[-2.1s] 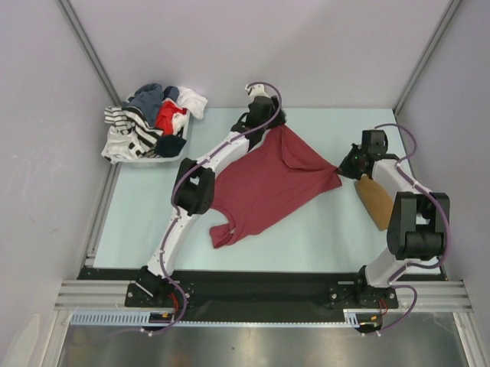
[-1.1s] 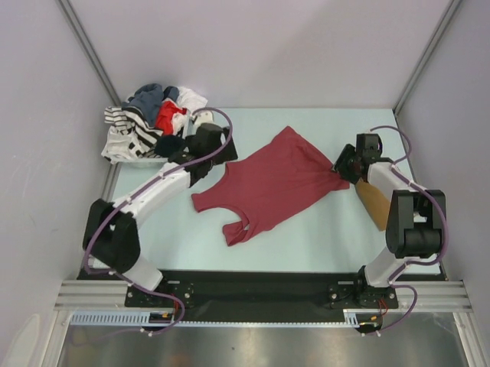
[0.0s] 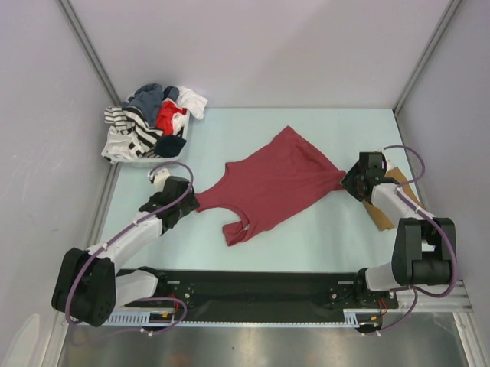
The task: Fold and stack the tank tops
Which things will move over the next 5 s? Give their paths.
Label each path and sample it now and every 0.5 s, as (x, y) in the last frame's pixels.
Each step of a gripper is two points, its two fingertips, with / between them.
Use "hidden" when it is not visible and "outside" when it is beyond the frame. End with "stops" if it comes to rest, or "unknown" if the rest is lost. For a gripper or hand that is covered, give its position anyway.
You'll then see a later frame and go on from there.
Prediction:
robot's left gripper: (174, 212)/(192, 202) (182, 212)/(199, 199) (193, 198)/(193, 198) (179, 184)/(179, 184) (169, 192)/(186, 177) (198, 216)/(221, 212) (205, 228)/(222, 228) (221, 229)/(221, 229) (206, 223)/(206, 223) (205, 239)/(205, 239) (197, 228)/(198, 227)
robot's right gripper: (341, 184)/(350, 191) (343, 187)/(348, 193) (346, 183)/(347, 185) (347, 193)/(347, 193) (356, 198)/(356, 198) (352, 203)/(352, 203) (351, 201)/(351, 201) (350, 200)/(350, 200) (351, 198)/(351, 198) (349, 195)/(349, 195) (342, 170)/(343, 170)

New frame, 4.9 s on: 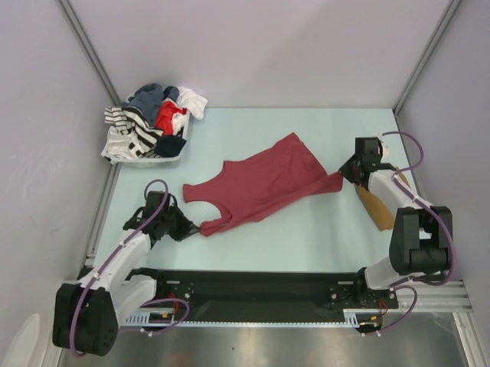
robot's left gripper: (198, 230)/(198, 230) (185, 224)/(198, 211) (209, 222)/(228, 220) (235, 219)/(249, 224) (239, 222)/(242, 223) (226, 208)/(226, 208) (218, 201)/(218, 201) (210, 197)/(224, 197) (236, 209)/(250, 210) (241, 212)/(254, 214) (244, 214)/(257, 215)
robot's right gripper: (343, 173)/(343, 173) (334, 169)/(344, 177) (338, 180)/(347, 187) (333, 180)/(341, 187) (331, 179)/(340, 186) (330, 180)/(338, 185) (324, 182)/(333, 188) (325, 176)/(333, 181) (327, 174)/(334, 178) (328, 180)/(329, 180) (333, 175)/(333, 175)

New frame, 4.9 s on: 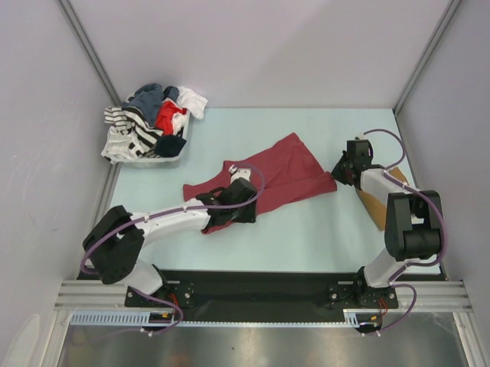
robot's left gripper: (243, 214)/(255, 215) (249, 222)/(260, 223) (249, 215)/(258, 215) (255, 211)/(255, 211) (252, 212)/(252, 212) (256, 221)/(256, 221) (253, 211)/(257, 212) (255, 217)/(262, 218) (257, 224)/(265, 226) (265, 214)/(265, 214) (258, 215)/(260, 216)
robot's right gripper: (333, 176)/(333, 176) (333, 176)/(333, 176) (333, 177)/(333, 177) (333, 177)/(333, 177) (335, 177)/(335, 177) (336, 187)/(336, 187) stops

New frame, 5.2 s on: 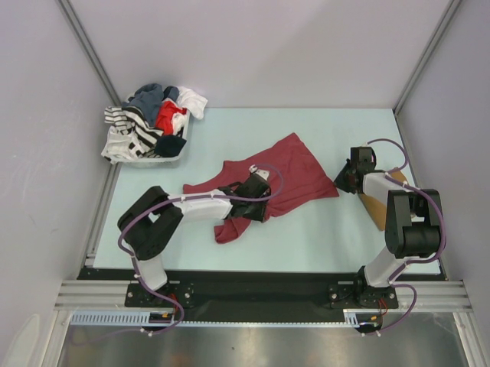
dark red tank top: (266, 186) (266, 186) (266, 186) (266, 186) (266, 186) (266, 186) (266, 189) (272, 200) (275, 209) (275, 210) (272, 207)
robot's left gripper: (256, 214)/(264, 216) (248, 207)/(262, 212) (262, 217)/(269, 222) (262, 218)/(268, 223) (260, 220)/(265, 224) (265, 219)/(265, 219) (267, 232)/(267, 232) (271, 253)/(271, 253) (267, 267)/(267, 267) (262, 259)/(262, 259) (260, 258)/(260, 258)
robot's right gripper: (337, 185)/(337, 185) (337, 185)/(337, 185) (336, 184)/(336, 184) (335, 184)/(335, 184) (335, 184)/(335, 184) (335, 185)/(335, 185) (339, 186)/(339, 186) (352, 200)/(352, 200) (354, 212)/(354, 212) (350, 215)/(350, 215) (354, 215)/(354, 215)

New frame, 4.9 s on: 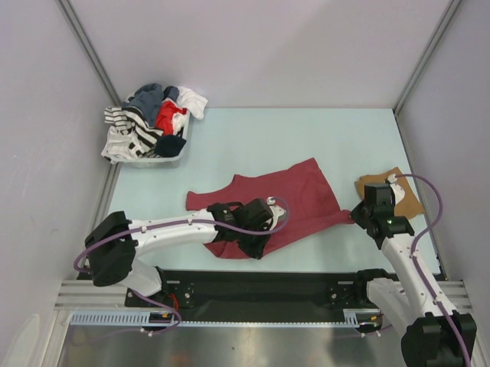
dark red tank top: (273, 209) (265, 194) (272, 192) (279, 190) (274, 171) (282, 187) (295, 207) (287, 184) (281, 169) stops
robot's left gripper: (261, 257)/(261, 257) (252, 210)/(252, 210) (223, 170)/(223, 170) (211, 162)/(211, 162) (219, 165)/(219, 165) (225, 166)/(225, 166) (243, 176)/(243, 176) (251, 159)/(251, 159) (229, 136)/(248, 135) (210, 148)/(233, 147) (214, 173)/(233, 171)
robot's right gripper: (354, 214)/(354, 214) (358, 177)/(358, 177) (360, 118)/(360, 118) (370, 112)/(370, 112) (362, 107)/(362, 107) (387, 116)/(387, 116) (334, 133)/(334, 133) (325, 125)/(325, 125) (307, 101)/(319, 112) (325, 124)/(330, 129) (340, 173)/(343, 176)

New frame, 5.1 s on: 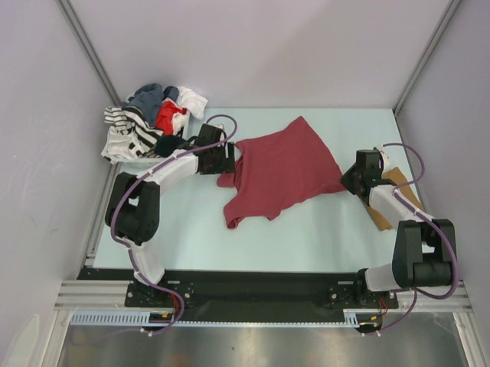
dark red tank top: (281, 170) (281, 170) (280, 170) (279, 170) (279, 170) (279, 171) (279, 174) (278, 175) (275, 180) stops
robot's left gripper: (216, 172)/(235, 171) (227, 180)/(228, 180) (205, 175)/(205, 175) (192, 174)/(206, 167) (210, 181)/(227, 179) (231, 220)/(250, 223) (216, 221)/(235, 221) (207, 216)/(207, 216) (168, 214)/(188, 207) (181, 216)/(206, 212) (223, 228)/(247, 228)
robot's right gripper: (342, 179)/(345, 182) (344, 183)/(348, 186) (344, 188)/(349, 192) (343, 187)/(348, 192) (346, 187)/(346, 187) (348, 198)/(348, 198) (348, 204)/(348, 204) (346, 205)/(346, 205) (332, 217)/(332, 217) (337, 222)/(337, 222) (337, 223)/(337, 223)

